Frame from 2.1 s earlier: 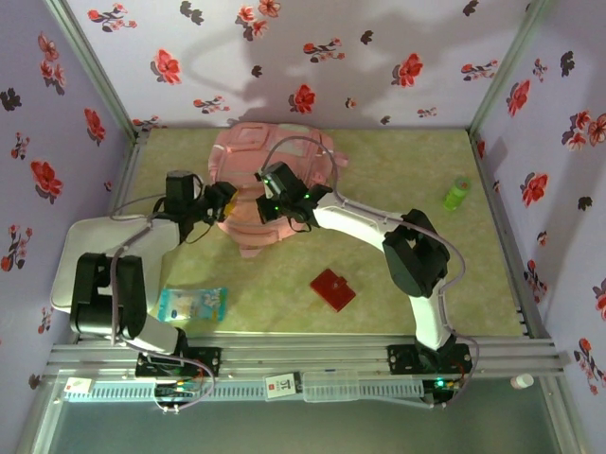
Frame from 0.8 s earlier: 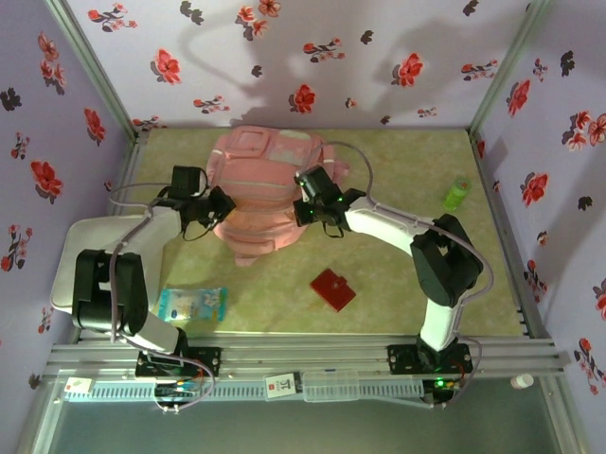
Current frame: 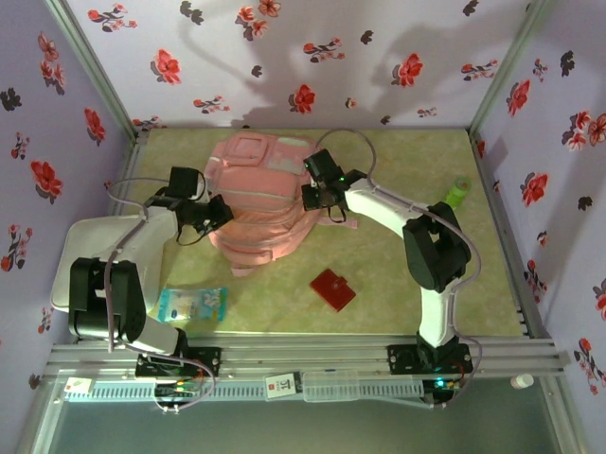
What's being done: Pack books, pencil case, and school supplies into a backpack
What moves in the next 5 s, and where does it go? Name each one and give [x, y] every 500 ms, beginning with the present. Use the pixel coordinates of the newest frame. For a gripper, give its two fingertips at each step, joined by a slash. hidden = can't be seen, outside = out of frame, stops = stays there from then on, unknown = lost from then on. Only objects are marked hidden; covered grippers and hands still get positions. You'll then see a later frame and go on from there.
pink backpack: [265, 196] [276, 199] [286, 201] [285, 200] [287, 198] [288, 198] [288, 197] [289, 197] [289, 197] [295, 197] [296, 197]
left gripper: [232, 218]/[229, 220] [240, 219]/[237, 221] [242, 218]/[240, 221] [242, 216]/[240, 219] [242, 216]/[240, 219] [242, 212]/[240, 216] [242, 211]/[240, 215] [242, 211]/[240, 214] [242, 210]/[240, 214] [248, 211]/[245, 215] [249, 201]/[245, 211]
right gripper: [304, 203]/[306, 208] [317, 210]/[318, 215] [321, 181]/[321, 192] [294, 189]/[295, 201] [290, 201]/[292, 213] [298, 220]/[300, 232] [299, 223]/[302, 235] [299, 226]/[305, 238] [299, 230]/[307, 242] [283, 233]/[287, 238] [299, 219]/[301, 231]

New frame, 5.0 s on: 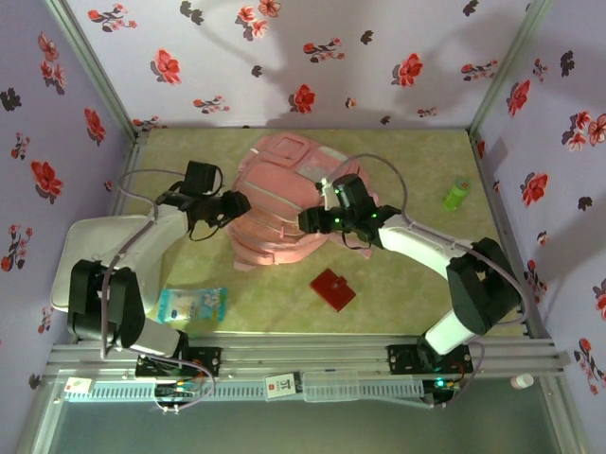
left gripper: [249, 201]/[245, 211] [272, 215]/[265, 221] [294, 229]/[283, 232] [295, 237]/[286, 237] [289, 236]/[285, 236] [283, 227]/[278, 227] [289, 225]/[284, 226] [312, 226]/[309, 228] [307, 225]/[303, 227] [281, 220]/[277, 223] [259, 217]/[256, 220]
right gripper: [299, 219]/[301, 231] [302, 213]/[307, 224] [305, 208]/[312, 219] [309, 211]/[313, 216] [310, 208]/[314, 213] [312, 196]/[315, 201] [331, 188]/[335, 194] [337, 192]/[343, 202] [334, 199]/[340, 208] [334, 193]/[339, 200] [333, 189]/[337, 194]

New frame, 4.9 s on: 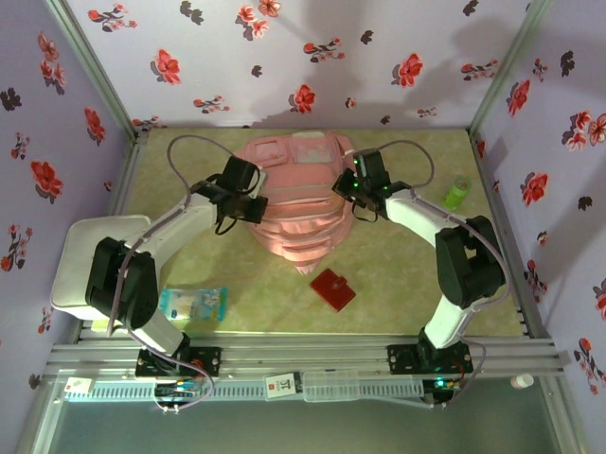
red wallet: [332, 289] [332, 289] [332, 289] [332, 289] [332, 289] [333, 291] [353, 281] [365, 275] [366, 275] [367, 272] [371, 263]
left gripper: [260, 217]/[257, 220] [255, 211]/[250, 216] [257, 195]/[251, 206] [244, 175]/[241, 196] [227, 173]/[226, 197] [225, 174]/[224, 198] [225, 174]/[224, 198] [226, 174]/[225, 198] [227, 175]/[226, 198] [234, 178]/[232, 200] [260, 189]/[254, 207]
right gripper: [333, 189]/[337, 194] [333, 189]/[337, 194] [336, 181]/[337, 191] [341, 206]/[339, 222] [320, 263]/[326, 279] [323, 278]/[329, 291] [342, 270]/[347, 281] [353, 268]/[358, 277] [353, 275]/[360, 280] [353, 279]/[362, 281] [359, 268]/[366, 271]

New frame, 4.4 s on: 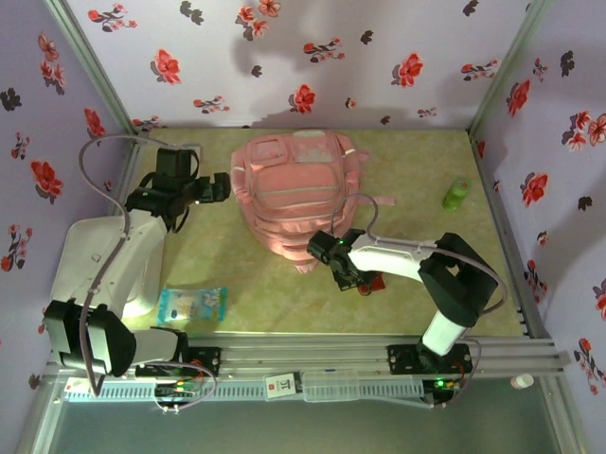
red wallet: [366, 274] [370, 265] [374, 255] [378, 246] [375, 241] [364, 220] [341, 186] [321, 174] [311, 166] [310, 171] hidden
left gripper: [228, 176]/[227, 199] [255, 187]/[250, 206] [282, 197]/[272, 212] [309, 208]/[294, 219] [306, 202]/[294, 209] [302, 193]/[296, 197] [306, 176]/[302, 180] [306, 170]/[303, 174] [304, 166]/[301, 169] [307, 160]/[302, 170] [292, 163]/[288, 178]
right gripper: [352, 281]/[361, 283] [358, 270]/[365, 273] [364, 259]/[370, 263] [369, 249]/[375, 253] [367, 246]/[373, 249] [358, 229]/[363, 232] [336, 194]/[341, 197] [321, 180]/[325, 184] [310, 168]/[316, 180] [323, 167]/[329, 182] [336, 175]/[337, 188]

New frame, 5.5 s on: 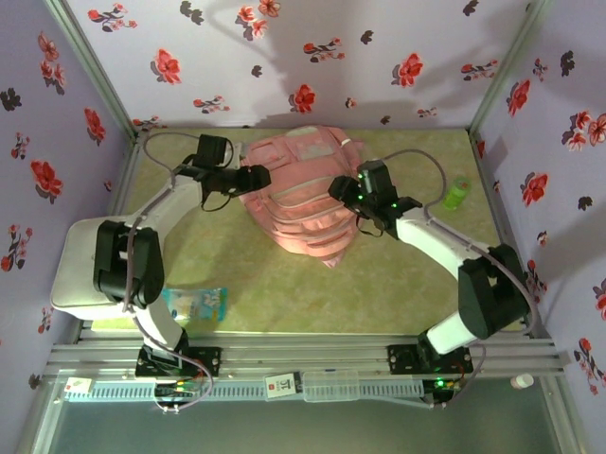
pink backpack: [303, 188] [303, 187] [304, 183] [313, 181] [323, 179] [327, 179] [326, 179] [325, 177] [326, 177] stops
left gripper: [268, 171]/[267, 185] [271, 171]/[268, 181] [269, 176]/[266, 180] [283, 181]/[279, 185] [297, 186]/[293, 191] [302, 188]/[298, 193] [302, 188]/[298, 193] [301, 187]/[297, 192] [302, 187]/[298, 192] [304, 189]/[301, 194] [306, 191]/[302, 195]
right gripper: [333, 184]/[330, 196] [328, 187]/[327, 197] [327, 188]/[329, 193] [320, 195]/[321, 202] [313, 201]/[313, 212] [307, 202]/[307, 214] [303, 202]/[304, 211] [301, 206]/[303, 211] [307, 209]/[309, 213] [316, 214]/[319, 218] [322, 220]/[325, 225]

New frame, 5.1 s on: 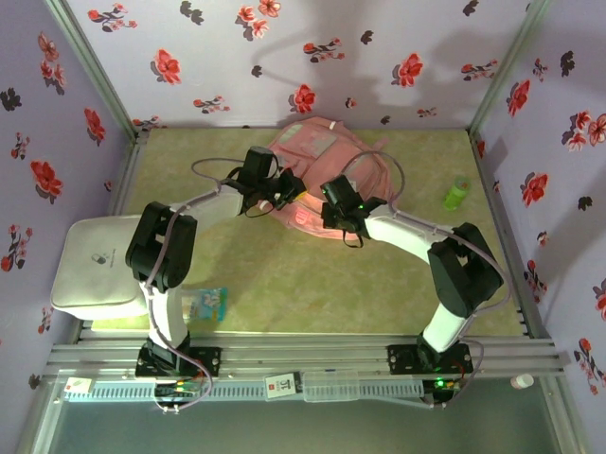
pink backpack: [330, 179] [332, 181] [333, 183] [330, 183] [327, 183] [324, 183] [322, 183] stops
left gripper: [306, 191]/[302, 196] [308, 191]/[304, 196] [309, 192]/[305, 197] [305, 189]/[301, 194] [301, 187]/[297, 191] [297, 184]/[293, 189] [296, 184]/[292, 189] [295, 184]/[291, 188] stops
right gripper: [323, 221]/[326, 226] [329, 221]/[331, 226] [345, 225]/[347, 229] [336, 219]/[340, 226] [327, 212]/[332, 223] [321, 208]/[327, 222] [326, 210]/[332, 223] [331, 213]/[337, 224] [340, 211]/[344, 220] [349, 209]/[353, 215] [346, 206]/[349, 211]

